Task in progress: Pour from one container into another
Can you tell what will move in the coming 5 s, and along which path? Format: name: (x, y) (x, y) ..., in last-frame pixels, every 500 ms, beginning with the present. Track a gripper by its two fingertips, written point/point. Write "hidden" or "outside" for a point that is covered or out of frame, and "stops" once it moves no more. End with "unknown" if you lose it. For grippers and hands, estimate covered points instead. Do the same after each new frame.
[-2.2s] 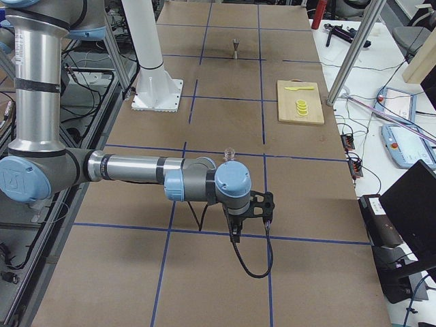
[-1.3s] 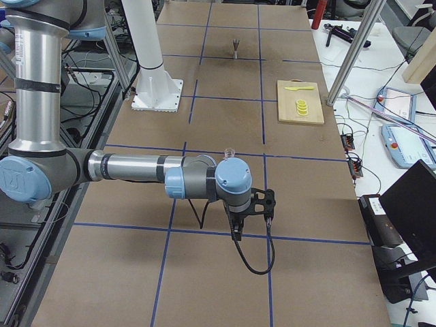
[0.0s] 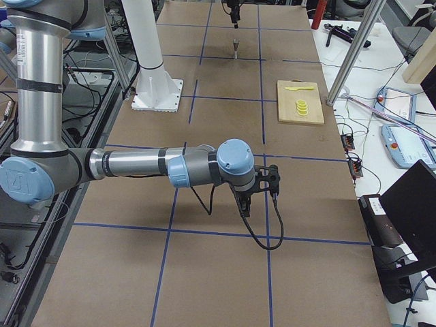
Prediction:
robot's left gripper: (237, 23)/(235, 30) (213, 39)/(214, 47) (215, 49)/(218, 56) (222, 47)/(225, 52) (229, 46)/(232, 52) (233, 46)/(235, 53) (236, 46)/(238, 53) (238, 47)/(240, 53) stops
robot's right gripper: (247, 185)/(247, 210) (251, 165)/(250, 188) (249, 143)/(247, 163) (242, 134)/(240, 153) (233, 129)/(229, 147) (221, 120)/(216, 138) (214, 120)/(210, 138) stops

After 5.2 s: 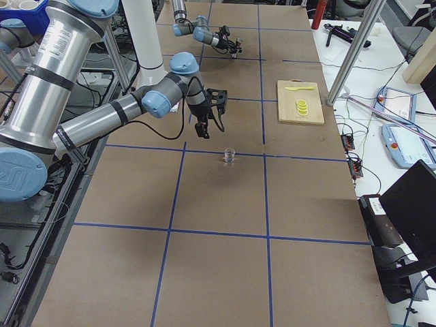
metal jigger: (236, 48) (238, 41) (240, 36) (241, 35) (241, 37) (242, 40) stops
robot's left gripper: (240, 51)/(240, 52) (241, 44)/(242, 45) (243, 40)/(244, 41) (245, 39)/(245, 40) (246, 42)/(245, 44) (246, 45)/(245, 47) stops
robot's right gripper: (212, 120)/(208, 138) (213, 121)/(210, 138) (213, 123)/(211, 138) (220, 131)/(219, 147) (225, 140)/(226, 155) (229, 144)/(229, 159) (230, 148)/(231, 162) stops

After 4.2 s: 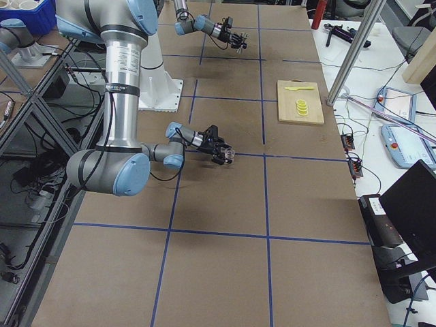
small clear glass cup: (230, 155) (230, 155) (230, 154) (232, 151) (235, 143) (237, 127) (238, 109) (239, 92) (240, 87) (241, 83) (242, 82)
metal jigger: (242, 43) (242, 43) (242, 43) (242, 44) (242, 46) (239, 54) (236, 63) (234, 73) (233, 79) (232, 84) (232, 85)
robot's left gripper: (245, 47)/(245, 49) (245, 47)/(245, 49) (245, 47)/(245, 49) (245, 48)/(245, 49) (246, 49)/(246, 51) (244, 60)/(243, 62) (238, 70)/(236, 72) (237, 79)/(235, 80) (238, 87)/(236, 88) (237, 91)/(235, 93) (237, 92)/(234, 94)
robot's right gripper: (231, 150)/(232, 162) (231, 149)/(232, 162) (233, 150)/(234, 160) (234, 152)/(235, 159) (238, 144)/(240, 151) (241, 123)/(243, 130) (242, 108)/(246, 113) (238, 95)/(244, 99) (239, 90)/(245, 93) (241, 85)/(248, 87) (243, 85)/(249, 85)

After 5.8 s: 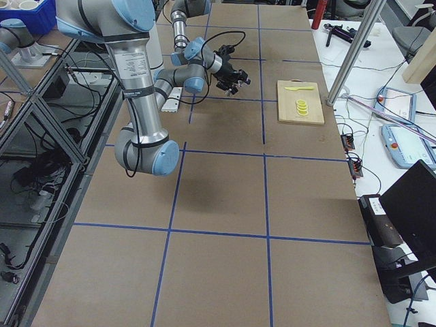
robot's right gripper: (243, 84)/(250, 83) (242, 85)/(248, 83) (240, 84)/(247, 82) (241, 84)/(247, 81) (240, 82)/(246, 78) (240, 77)/(246, 73) (241, 79)/(247, 74) (244, 80)/(249, 75) stops

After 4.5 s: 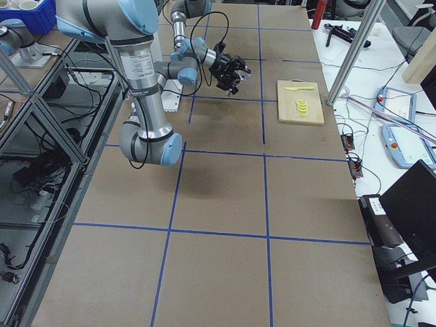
small clear glass cup: (244, 74) (244, 73) (244, 72) (246, 70) (248, 68) (250, 81) (251, 95) (253, 108) (252, 122) (250, 135) (250, 139)
metal jigger: (232, 87) (232, 87) (232, 87) (232, 86) (232, 86) (236, 78) (241, 69) (245, 61) (246, 49) (248, 37) (245, 33)
robot's left gripper: (237, 93)/(235, 95) (237, 93)/(235, 94) (237, 93)/(235, 94) (237, 93)/(235, 94) (236, 92)/(234, 94) (236, 90)/(234, 92) (237, 82)/(235, 84) (248, 69)/(246, 71) (252, 55)/(251, 56) (252, 41)/(252, 43) (249, 35)/(250, 36)
robot's right gripper: (245, 80)/(251, 74) (246, 79)/(250, 73) (246, 78)/(251, 71) (247, 73)/(252, 67) (250, 73)/(254, 69) (254, 75)/(257, 75) (259, 88)/(262, 90) (255, 110)/(257, 115) (255, 122)/(255, 128) (253, 136)/(253, 144) (253, 138)/(253, 146)

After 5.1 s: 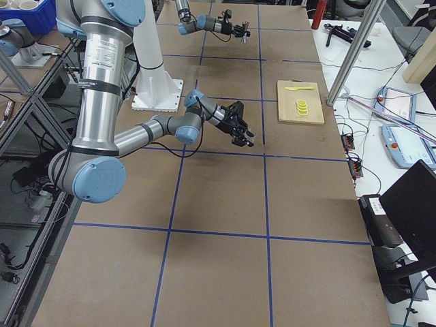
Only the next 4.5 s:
small clear glass cup: (250, 139) (249, 138) (247, 137) (246, 138) (244, 139) (243, 140) (243, 140) (242, 140) (240, 142) (237, 145)
metal jigger: (245, 33) (240, 38) (236, 43) (234, 46) (234, 47) stops
robot's left gripper: (249, 35)/(249, 37) (242, 42)/(242, 44) (239, 46)/(239, 48) (238, 48)/(238, 50) (238, 50)/(238, 52) (238, 51)/(238, 53) (237, 51)/(237, 54) (236, 50)/(236, 55) (233, 45)/(231, 51) (228, 47)/(226, 54)
robot's right gripper: (253, 138)/(253, 146) (253, 138)/(252, 146) (251, 137)/(250, 145) (249, 137)/(249, 145) (248, 140)/(248, 147) (247, 140)/(247, 148) (246, 140)/(246, 147) (246, 140)/(246, 147) (246, 140)/(245, 148) (242, 146)/(241, 153)

